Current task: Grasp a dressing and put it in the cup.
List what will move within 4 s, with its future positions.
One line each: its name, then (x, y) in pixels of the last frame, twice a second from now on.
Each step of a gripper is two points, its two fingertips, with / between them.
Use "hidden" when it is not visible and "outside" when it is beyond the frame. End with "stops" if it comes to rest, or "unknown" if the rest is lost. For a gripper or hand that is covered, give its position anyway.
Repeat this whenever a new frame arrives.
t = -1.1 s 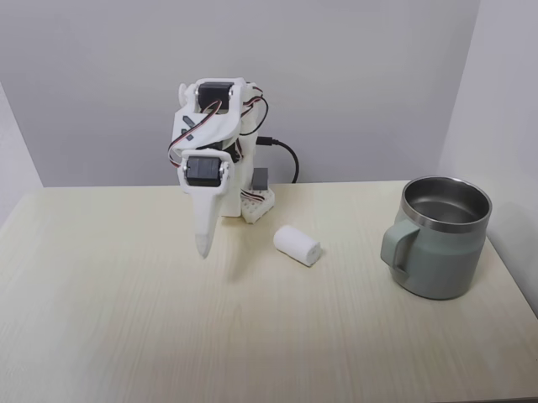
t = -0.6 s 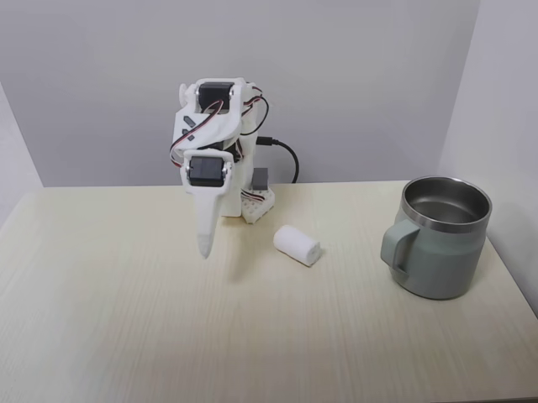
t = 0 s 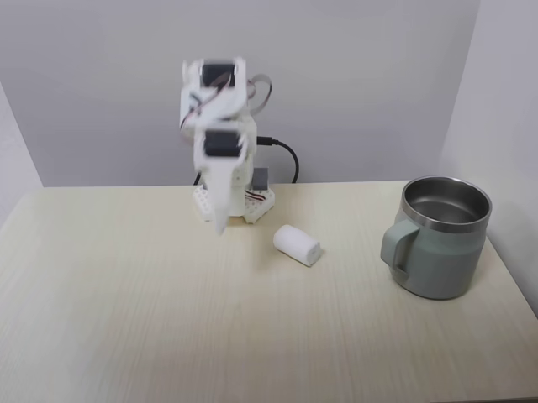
white gauze roll: (298, 245) (298, 245) (298, 245) (300, 236) (311, 191) (323, 145) (386, 152) (439, 185) (447, 189)
white robot gripper: (219, 231)/(221, 234) (274, 181)/(310, 174) (276, 215)/(314, 203) (282, 246)/(316, 236) (294, 203)/(325, 193) (306, 161)/(334, 150) (373, 167)/(400, 155) (428, 195)/(453, 185) (436, 199)/(461, 189)

